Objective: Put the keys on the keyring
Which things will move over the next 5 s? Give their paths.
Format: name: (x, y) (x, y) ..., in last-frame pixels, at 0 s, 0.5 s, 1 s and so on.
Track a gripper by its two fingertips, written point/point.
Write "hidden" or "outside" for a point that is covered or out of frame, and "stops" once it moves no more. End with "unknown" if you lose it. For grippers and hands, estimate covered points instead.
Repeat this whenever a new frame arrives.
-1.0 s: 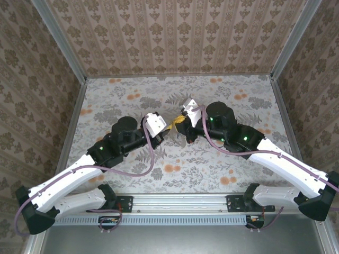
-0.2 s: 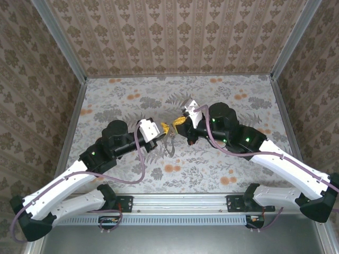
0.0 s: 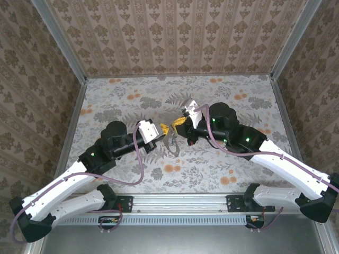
large gray oval keyring: (171, 142) (168, 143) (173, 144) (170, 152) stops
key with blue tag: (174, 138) (173, 139) (174, 140) (173, 148) (177, 150) hidden (190, 145) stops
robot's left gripper: (168, 129)/(168, 129) (167, 130)/(167, 130) (167, 131)/(167, 131) (165, 137)/(165, 137) (172, 142)/(172, 142) (182, 135)/(182, 135) (179, 130)/(183, 134) (123, 113)/(143, 118) (98, 119)/(119, 117) (98, 115)/(118, 113) (96, 116)/(116, 114)
robot's right gripper: (174, 124)/(174, 123) (172, 125)/(172, 125) (174, 123)/(179, 118) (181, 130)/(196, 115) (197, 126)/(215, 116) (211, 120)/(230, 115) (212, 122)/(231, 118) (231, 113)/(252, 116) (229, 112)/(249, 113) (229, 115)/(248, 116) (231, 114)/(250, 116)

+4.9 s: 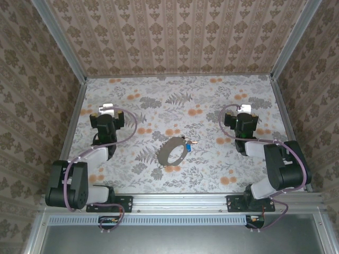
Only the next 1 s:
robot's left gripper: (97, 114)/(116, 112) (100, 125)/(118, 124) (99, 121)/(117, 120)

